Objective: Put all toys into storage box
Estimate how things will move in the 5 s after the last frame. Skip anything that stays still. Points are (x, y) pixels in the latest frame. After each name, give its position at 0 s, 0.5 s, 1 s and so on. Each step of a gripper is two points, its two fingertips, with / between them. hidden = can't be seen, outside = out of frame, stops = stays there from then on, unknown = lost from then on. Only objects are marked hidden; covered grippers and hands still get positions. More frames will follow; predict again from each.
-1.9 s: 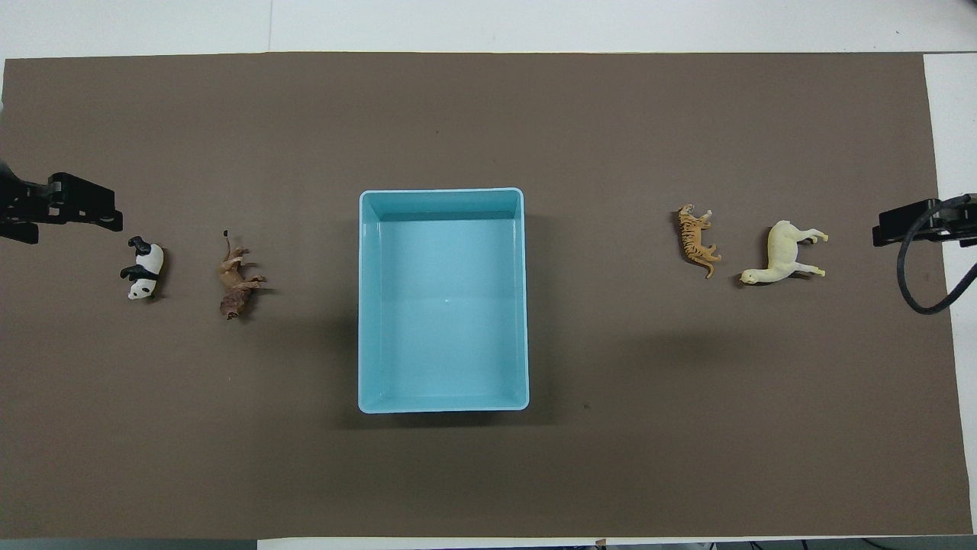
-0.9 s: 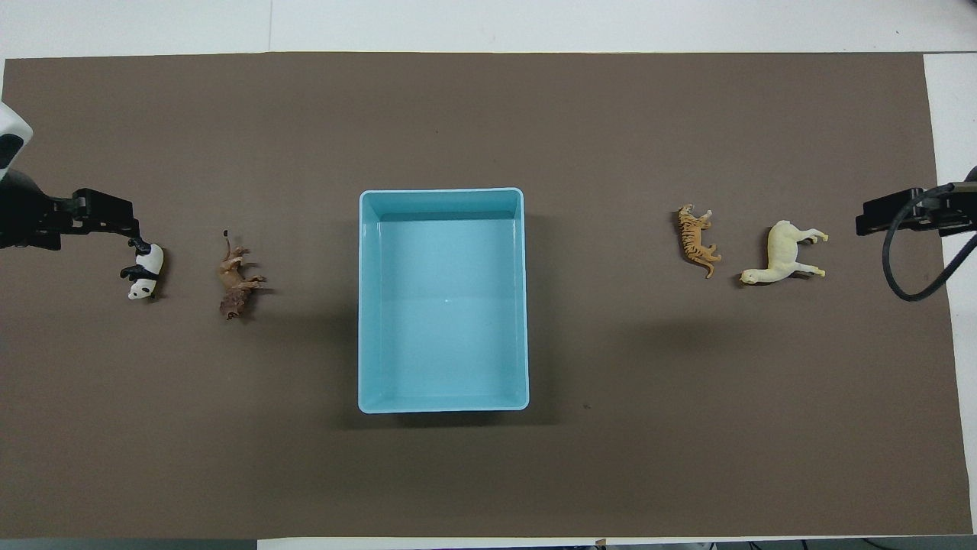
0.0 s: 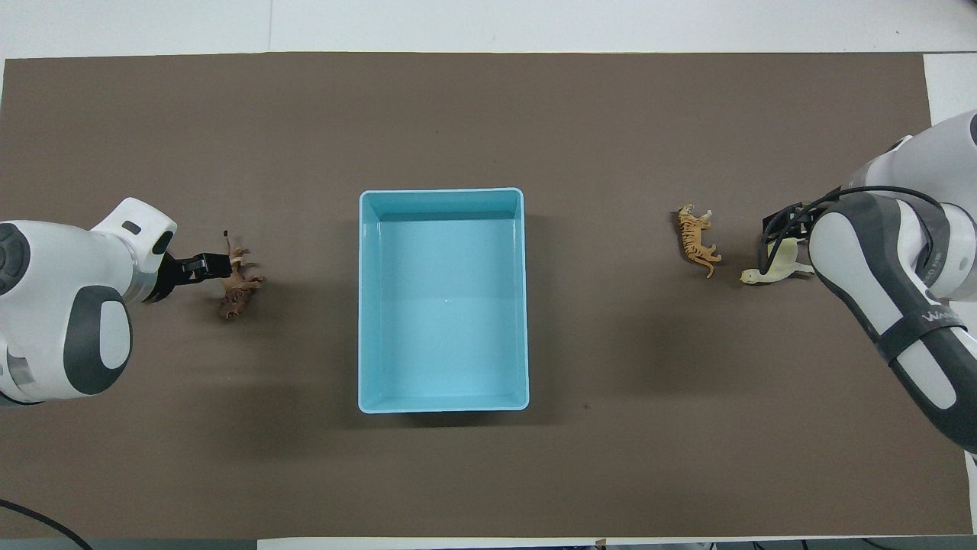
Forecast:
brown lion toy: (237, 283) (237, 283) (237, 283) (244, 284) (306, 262) (371, 239) (413, 255) (432, 253) stops
cream llama toy: (785, 255) (785, 255) (785, 255) (788, 255) (802, 231) (816, 206) (818, 208) (708, 222) (537, 276) (473, 293) (466, 288)
robot's left gripper: (222, 268)/(168, 282) (232, 261)/(181, 280) (251, 260)/(211, 277) (243, 267)/(223, 275) (224, 243)/(203, 253) (359, 217)/(339, 231) (405, 220)/(359, 252) (309, 216)/(252, 244) (182, 231)/(122, 238) (151, 270)/(92, 265) (151, 281)/(94, 276)
robot's right gripper: (829, 238)/(773, 237) (823, 245)/(767, 243) (824, 252)/(770, 249) (811, 251)/(779, 249) (825, 234)/(800, 232) (838, 199)/(808, 196) (837, 203)/(808, 200) (742, 212)/(714, 204) (566, 267)/(540, 254) (480, 312)/(454, 299) (506, 269)/(481, 257)

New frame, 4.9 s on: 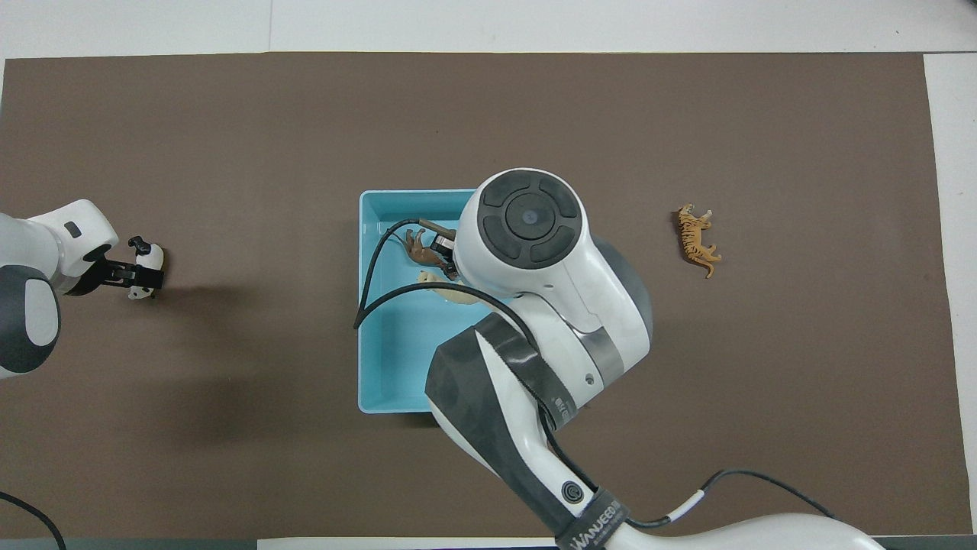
panda toy: (144, 269) (144, 269) (143, 269) (140, 268) (182, 242) (320, 239) (431, 264) (410, 262) (396, 275) stops
orange tiger toy: (698, 240) (698, 240) (698, 240) hidden (698, 240) (698, 240) (697, 238) (694, 229) (602, 232) hidden (453, 275)
cream llama toy: (466, 287) (465, 290) (463, 309) (465, 311) (466, 312) (466, 312) (466, 312) (466, 312) (466, 312) hidden (466, 318)
robot's left gripper: (150, 280)/(93, 274) (163, 280)/(109, 274) (166, 278)/(111, 272) (151, 271)/(118, 268) (188, 241)/(154, 247) (337, 220)/(304, 239) (439, 251)/(408, 270) (415, 233)/(378, 260) (371, 211)/(320, 251) (165, 204)/(100, 238) (125, 244)/(50, 266)
robot's right gripper: (506, 270)/(481, 257) (510, 294)/(459, 272) (661, 208)/(594, 200) (699, 197)/(637, 195) (730, 226)/(675, 237) (718, 235)/(665, 246) (707, 243)/(669, 251) (700, 244)/(680, 247) (620, 232)/(598, 227) (470, 286)/(444, 279) (560, 251)/(491, 240)

